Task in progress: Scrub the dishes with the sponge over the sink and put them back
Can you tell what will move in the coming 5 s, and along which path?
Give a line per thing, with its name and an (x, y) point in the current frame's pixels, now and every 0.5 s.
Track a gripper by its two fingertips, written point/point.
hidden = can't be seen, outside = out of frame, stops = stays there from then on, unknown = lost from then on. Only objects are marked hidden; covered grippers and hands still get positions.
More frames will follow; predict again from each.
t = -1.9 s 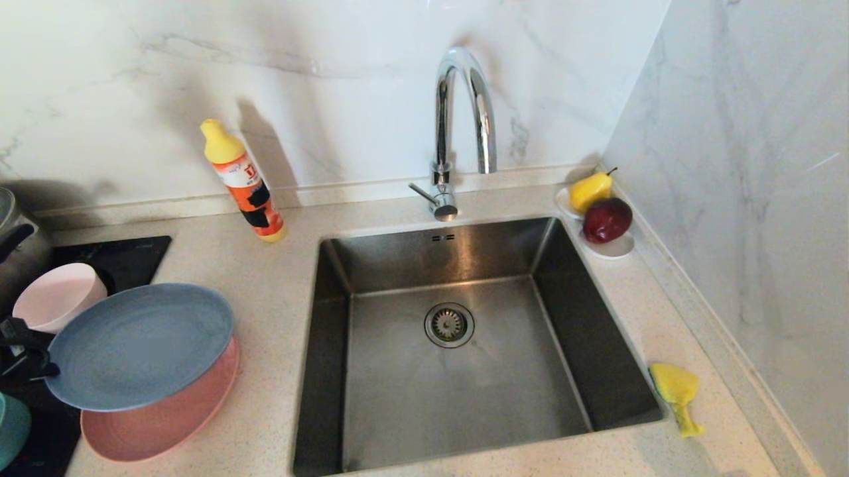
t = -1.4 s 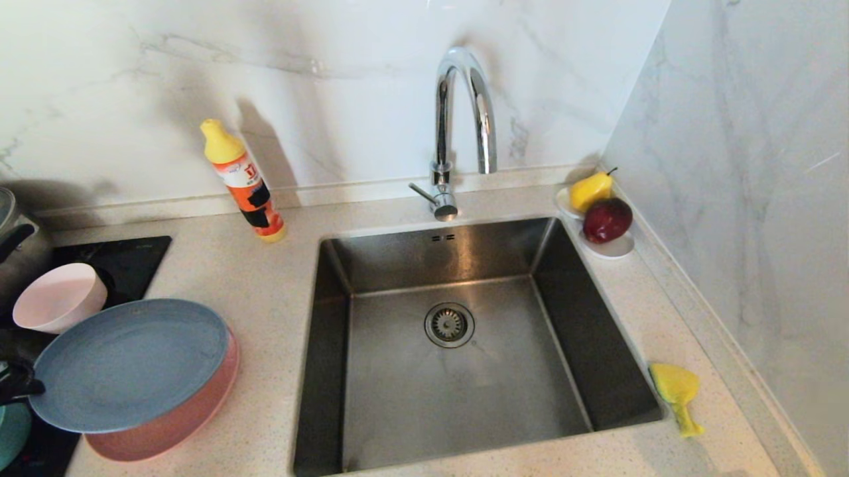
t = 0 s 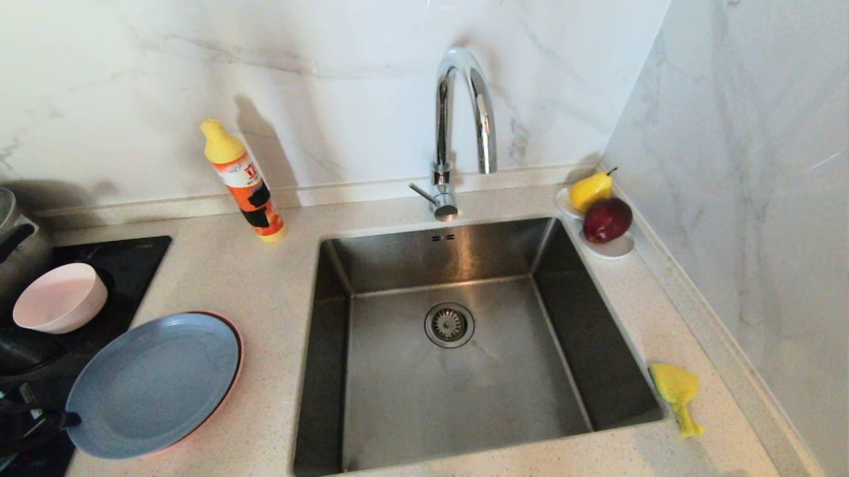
robot's left gripper: (71, 424)/(72, 424) (45, 423)/(84, 391) outside/(54, 342) outside (19, 280)/(25, 278) (22, 280)/(73, 262) (43, 284)/(105, 262) (71, 286)/(130, 265) (80, 291)/(135, 272) (102, 284)/(113, 280) (96, 260)/(97, 259)

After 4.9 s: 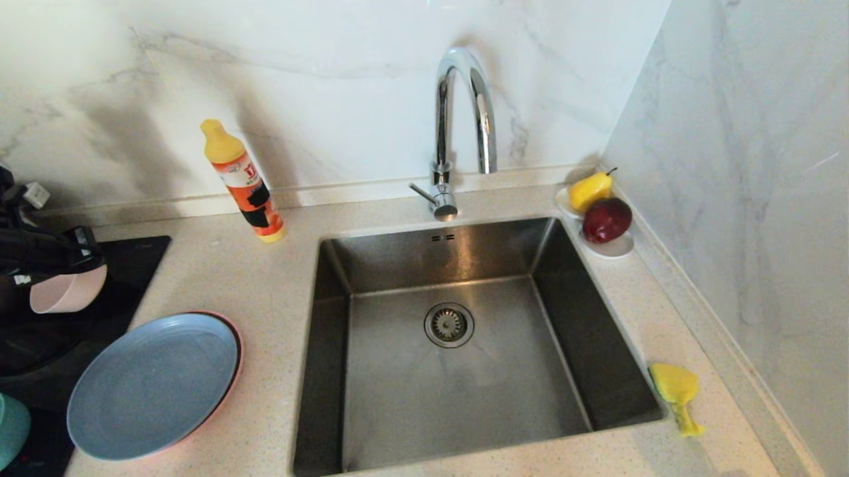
pink bowl: (66, 282) (53, 281) (74, 341) (93, 382) (117, 392) (127, 391) stops
robot's left gripper: (98, 262)/(98, 262) (90, 253)/(91, 253) (122, 316)/(123, 316) (142, 369)/(143, 368) (145, 374)/(154, 371) (120, 350)/(172, 333) (65, 309)/(84, 301) (12, 356)/(35, 342) outside/(31, 367) outside/(49, 384) outside/(52, 397)

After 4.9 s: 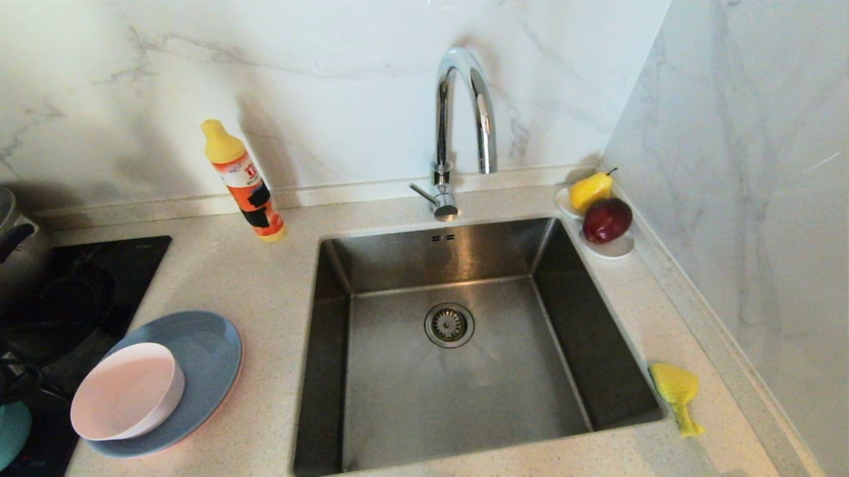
pink bowl: (127, 391) (127, 391) (127, 391) (127, 391) (131, 382) (138, 373) (140, 375) (135, 382) (131, 389) stops
teal bowl: (3, 432) (5, 436) (0, 397) (84, 363) (131, 354) (131, 364) (125, 372) (122, 380) (120, 388) stops
robot's left gripper: outside/(55, 395) (18, 409)/(19, 408) (12, 367)/(14, 366) (133, 312)/(134, 311) (177, 329)/(179, 329) (178, 334)/(179, 334) (157, 348)/(159, 347) (148, 364)/(162, 357) (124, 327)/(166, 302) (159, 173)/(159, 172) (150, 188)/(151, 188)

